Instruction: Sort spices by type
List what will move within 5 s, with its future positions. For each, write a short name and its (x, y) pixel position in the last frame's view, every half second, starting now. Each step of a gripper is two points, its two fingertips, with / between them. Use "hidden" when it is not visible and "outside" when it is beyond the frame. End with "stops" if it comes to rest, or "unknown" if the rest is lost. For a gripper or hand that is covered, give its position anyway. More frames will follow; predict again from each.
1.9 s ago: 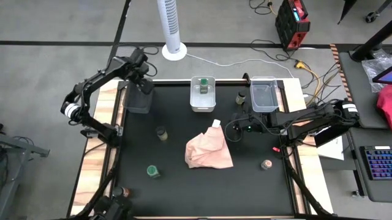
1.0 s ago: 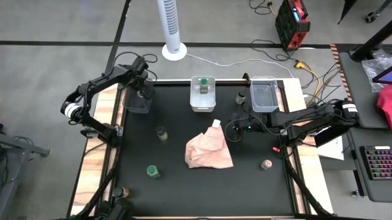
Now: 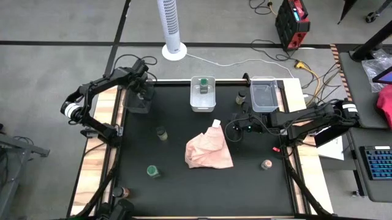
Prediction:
left gripper: (138, 94)/(145, 97) (138, 95)/(145, 97) (138, 95)/(145, 97) (138, 95)/(145, 97) (138, 95)/(145, 97) (138, 95)/(146, 97) (137, 94)/(149, 98) (138, 90)/(150, 95) (140, 86)/(151, 92) (157, 105)/(162, 117) (164, 120)/(167, 134)
right gripper: (232, 126)/(233, 121) (232, 126)/(233, 121) (232, 126)/(233, 121) (232, 126)/(233, 121) (232, 126)/(233, 121) (232, 126)/(233, 121) (232, 126)/(233, 121) (230, 125)/(231, 120) (228, 124)/(229, 120) (225, 131)/(225, 128) (222, 133)/(222, 131)

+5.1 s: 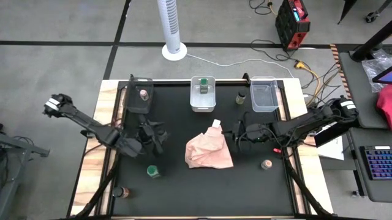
left gripper: (164, 123)/(168, 136) (169, 125)/(172, 140) (175, 128)/(177, 143) (185, 131)/(183, 147) (186, 125)/(186, 140) (180, 119)/(182, 132) (168, 115)/(169, 128) (164, 116)/(166, 128) (164, 113)/(167, 125) (159, 110)/(163, 121) (160, 113)/(161, 122)

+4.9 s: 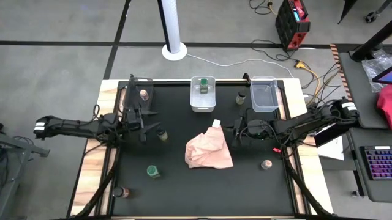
right gripper: (223, 128)/(223, 126) (224, 128)/(224, 126) (225, 128)/(225, 125) (229, 113)/(228, 110) (244, 131)/(244, 128) (249, 129)/(249, 126) (255, 132)/(255, 129) (256, 133)/(256, 129) stops

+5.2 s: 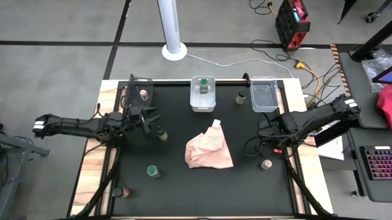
right gripper: (255, 134)/(255, 131) (255, 134)/(255, 131) (255, 134)/(255, 131) (255, 134)/(255, 131) (255, 134)/(255, 131) (255, 134)/(255, 131) (253, 136)/(253, 132) (248, 140)/(247, 136) (243, 144)/(242, 140) stops

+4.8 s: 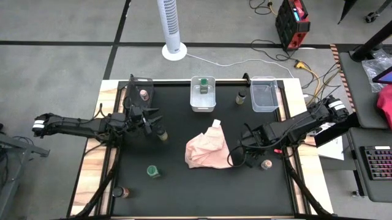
left gripper: (159, 109)/(163, 116) (159, 109)/(162, 117) (162, 116)/(164, 123) (167, 126)/(168, 135) (164, 138)/(164, 149) (159, 147)/(156, 159) (156, 148)/(153, 161) (153, 146)/(151, 159) (151, 139)/(149, 153) (149, 133)/(146, 147) (153, 132)/(151, 147)
right gripper: (241, 145)/(240, 141) (239, 145)/(238, 142) (232, 148)/(231, 144) (221, 146)/(221, 143) (220, 145)/(219, 142) (222, 144)/(221, 142) stops

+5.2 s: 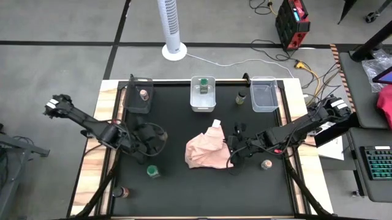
black-capped yellowish spice bottle: (162, 133) (162, 133) (162, 133) (162, 133) (162, 133) (169, 132) (179, 132) (191, 132) (201, 134) stops
left gripper: (156, 133)/(153, 147) (158, 129)/(156, 144) (161, 126)/(159, 140) (162, 126)/(161, 139) (163, 128)/(161, 137) (169, 127)/(167, 136) (180, 128)/(178, 136) (192, 128)/(190, 136) (202, 130)/(200, 138) stops
right gripper: (224, 142)/(223, 140) (224, 142)/(223, 140) (224, 142)/(223, 140) (223, 142)/(223, 140) (223, 142)/(222, 140) (221, 142)/(221, 139) (214, 145)/(215, 137) (205, 148)/(207, 134) (199, 144)/(205, 129) (201, 142)/(206, 130) (203, 140)/(205, 132)

